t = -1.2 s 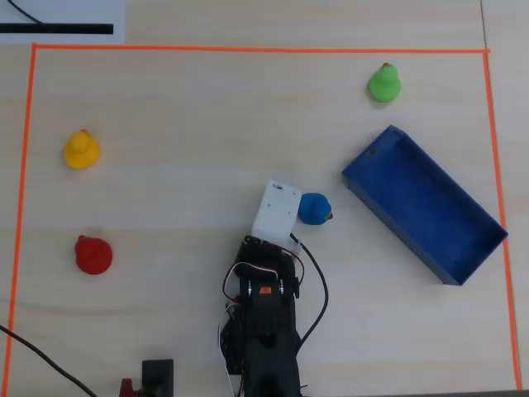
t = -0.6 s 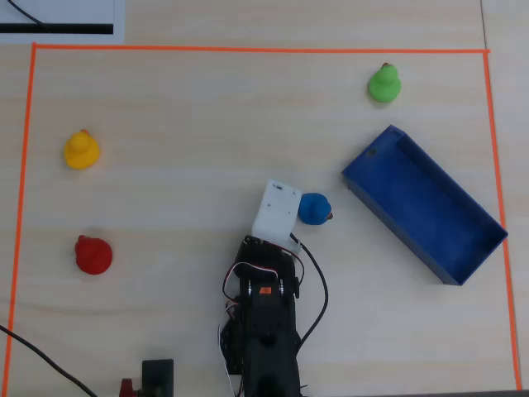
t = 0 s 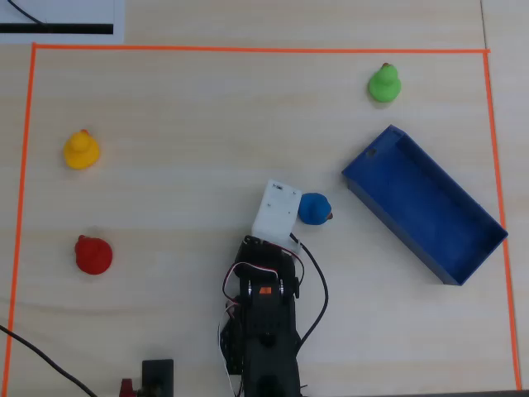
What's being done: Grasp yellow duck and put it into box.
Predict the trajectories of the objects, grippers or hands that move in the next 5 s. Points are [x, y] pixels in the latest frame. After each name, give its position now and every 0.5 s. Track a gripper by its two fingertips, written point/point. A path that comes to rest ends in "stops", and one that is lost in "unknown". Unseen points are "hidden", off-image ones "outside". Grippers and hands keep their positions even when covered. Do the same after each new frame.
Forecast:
gripper: [262, 245]/[262, 245] [262, 245]/[262, 245] [259, 222]/[227, 211] [197, 203]/[151, 193] [140, 198]/[89, 197] [113, 174]/[60, 172] [100, 161]/[48, 155] [96, 154]/[44, 147] [95, 148]/[44, 141] [87, 142]/[73, 140] [97, 140]/[92, 139]

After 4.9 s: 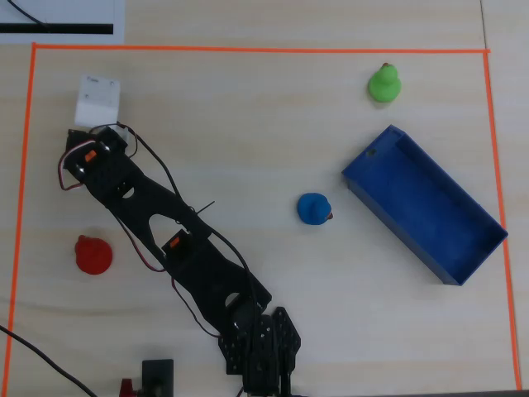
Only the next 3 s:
yellow rubber duck: hidden [241, 86] [425, 183] hidden [411, 202] stops
gripper: [93, 149]/[88, 148] [282, 38]/[277, 34] [446, 188]/[443, 184] [427, 198]/[409, 168] [274, 199]/[274, 199] [261, 243]/[261, 243] [263, 245]/[263, 245]

